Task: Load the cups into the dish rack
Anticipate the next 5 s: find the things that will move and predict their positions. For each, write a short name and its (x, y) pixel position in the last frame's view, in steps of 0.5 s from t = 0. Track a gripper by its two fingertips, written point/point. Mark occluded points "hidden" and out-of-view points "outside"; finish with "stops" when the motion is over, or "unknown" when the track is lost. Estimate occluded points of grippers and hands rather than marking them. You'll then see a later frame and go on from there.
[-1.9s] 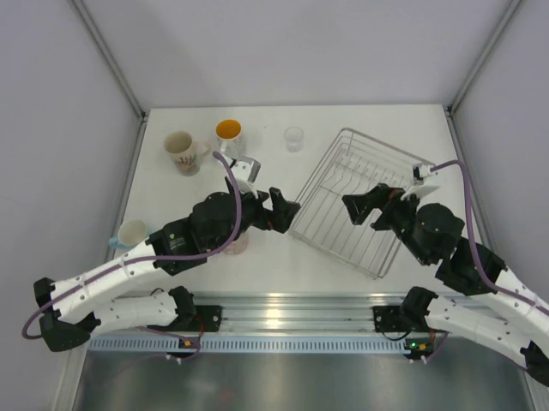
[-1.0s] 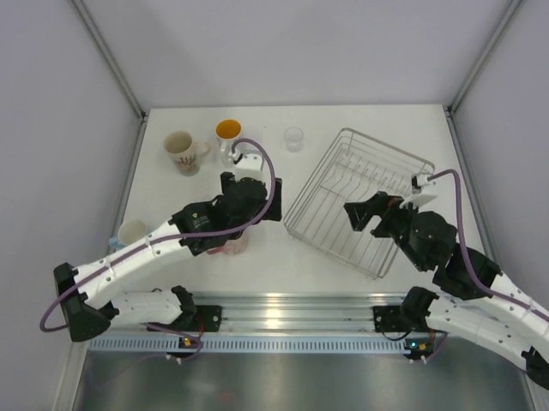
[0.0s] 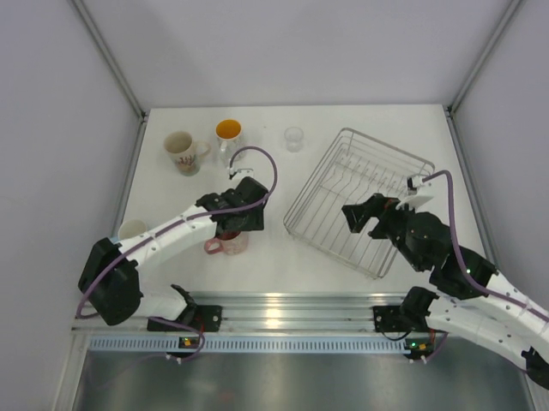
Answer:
pink patterned mug: (232, 239) (235, 237) (245, 228) (261, 199) (299, 179) (314, 175) (311, 183) (306, 179) (301, 177) (306, 178) (322, 178)
robot's left gripper: (238, 223)/(257, 223) (247, 226)/(250, 226) (254, 220)/(257, 220) (265, 190)/(268, 190) (299, 163)/(300, 163) (303, 159)/(301, 158) (298, 170)/(296, 169) (292, 168)/(289, 166) (286, 166)/(284, 164) (288, 169)/(283, 165) (304, 188)/(296, 170)
robot's right gripper: (344, 206)/(372, 207) (345, 206)/(373, 207) (335, 218)/(361, 212) (321, 223)/(342, 206) (308, 229)/(326, 203) (304, 220)/(319, 192) (303, 206)/(312, 184) (295, 204)/(300, 190) (292, 199)/(293, 195) (291, 201)/(292, 197) (315, 198)/(317, 195)

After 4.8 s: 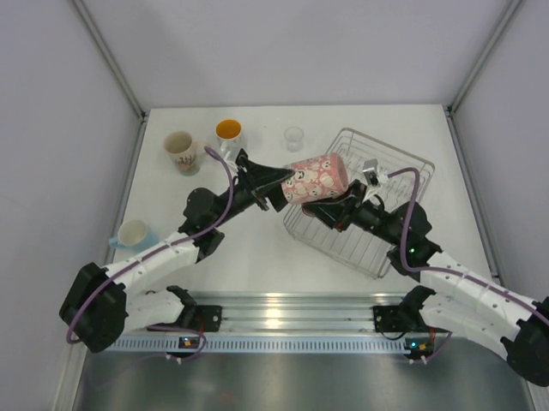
pink patterned mug: (315, 179) (336, 176) (343, 176) (336, 180) (329, 183) (323, 188) (321, 193) (322, 196) (325, 197) (329, 197) (334, 197)
robot's left gripper: (302, 185)/(293, 171) (294, 180)/(296, 163) (255, 188)/(274, 173) (224, 190)/(246, 175) (218, 191)/(240, 176) (219, 192)/(241, 176) (225, 193)/(248, 178) (231, 194)/(254, 180) stops
robot's right gripper: (305, 202)/(306, 199) (333, 192)/(336, 191) (337, 201)/(341, 202) (331, 203)/(335, 205) (321, 206)/(326, 207) (316, 208)/(325, 211) (314, 206)/(325, 209) (322, 212)/(334, 212) (331, 212)/(343, 211) (345, 211)/(358, 210) (344, 210)/(356, 207)

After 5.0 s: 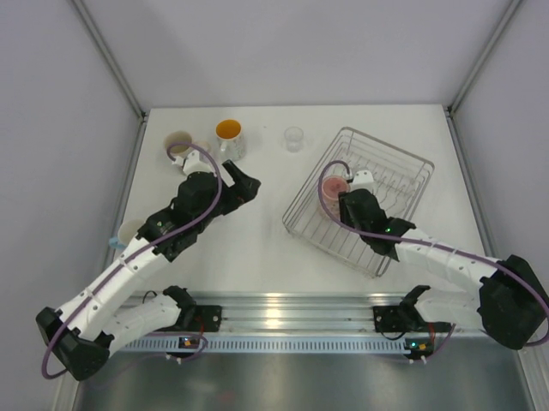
light blue mug: (137, 237) (137, 237) (137, 237) (137, 237) (137, 237) (138, 237) (144, 234) (152, 208) (184, 165) (243, 145) (277, 143)
robot's left gripper: (234, 195)/(258, 182) (219, 173)/(248, 161) (173, 148)/(203, 134) (138, 201)/(150, 177) (129, 221)/(140, 200) (134, 230)/(145, 213) (154, 229)/(156, 228) (162, 197)/(162, 196) (181, 158)/(181, 157) (230, 131)/(230, 130) (261, 128)/(260, 127)
robot's right gripper: (344, 210)/(356, 207) (342, 212)/(361, 208) (341, 211)/(362, 206) (340, 216)/(360, 210) (339, 218)/(359, 212) (334, 222)/(353, 216) (332, 222)/(352, 217) (329, 226)/(347, 219) (319, 224)/(334, 211) (295, 208)/(303, 184) (288, 184)/(290, 160)

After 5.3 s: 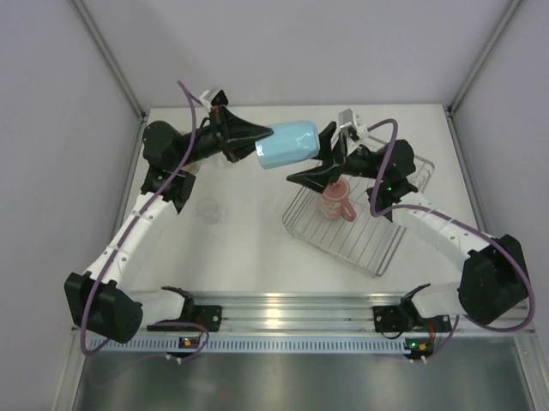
light blue mug: (287, 144) (293, 143) (295, 145) (296, 151) (314, 156) (327, 160) (330, 195) (325, 209) (320, 222) stops
robot's left gripper: (273, 132)/(272, 130) (278, 131)/(278, 130) (280, 133)/(279, 131) (286, 146)/(280, 134) (290, 153)/(284, 137) (276, 163)/(283, 142) (253, 168)/(267, 150) (248, 173)/(264, 156) (243, 174)/(260, 157) stops
robot's right gripper: (287, 176)/(287, 154) (281, 169)/(280, 151) (282, 164)/(281, 156) (286, 176)/(285, 173) (304, 177)/(303, 174) (320, 182)/(322, 179) (328, 217)/(330, 214) (327, 236)/(330, 234) (329, 239)/(332, 236) (328, 239)/(330, 237) (324, 237)/(329, 231)

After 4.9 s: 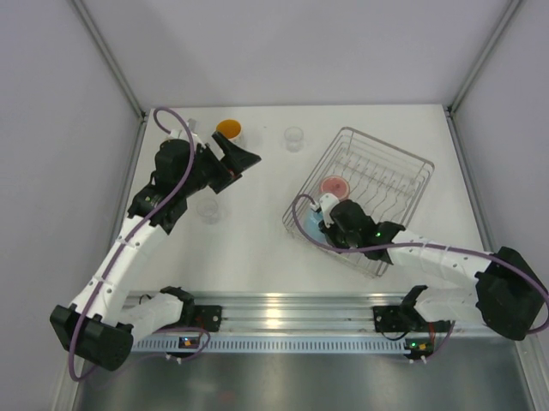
tall cream patterned mug: (184, 153) (184, 153) hidden hidden hidden (184, 153) (184, 153) (184, 153) (180, 155) (179, 156) (189, 143)
robot's left gripper: (241, 173)/(258, 157) (240, 173)/(258, 157) (227, 162)/(249, 150) (226, 152)/(254, 149) (198, 144)/(225, 139) (162, 156)/(179, 138) (166, 145)/(177, 126) (177, 138)/(187, 120) (183, 151)/(191, 138) (180, 149)/(182, 146) (192, 131)/(194, 128)
robot's right gripper: (328, 240)/(331, 237) (319, 232)/(326, 225) (330, 220)/(340, 212) (349, 208)/(363, 204) (359, 205)/(374, 201) (361, 204)/(377, 200) (360, 204)/(377, 200) (359, 204)/(376, 201) (359, 205)/(375, 201) (357, 206)/(374, 202) (329, 210)/(349, 200)

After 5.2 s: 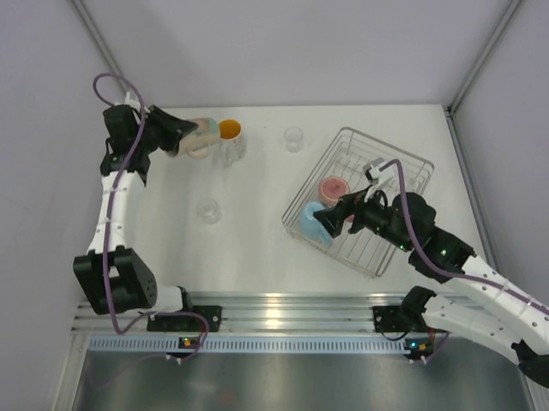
tall cream patterned mug: (194, 137) (239, 149) (246, 157) (249, 159) (248, 159) (246, 165) (244, 173) (246, 177) (243, 176) (242, 174) (253, 182)
robot's left gripper: (195, 127)/(197, 124) (238, 147)/(239, 147) (246, 160)/(247, 161) (248, 163)/(249, 165) (248, 167)/(249, 169) (248, 175)/(248, 178) (245, 184)/(246, 188) (246, 186)/(246, 189) (244, 183)/(245, 186) (243, 181)/(244, 183) (253, 186)/(254, 190)
robot's right gripper: (315, 212)/(339, 198) (288, 210)/(301, 198) (263, 211)/(268, 204) (239, 204)/(241, 200) (229, 206)/(231, 206) (231, 210)/(232, 209) (230, 216)/(230, 215) (237, 208)/(237, 207) (233, 208)/(234, 206) (232, 206)/(232, 205) (242, 211)/(242, 211)

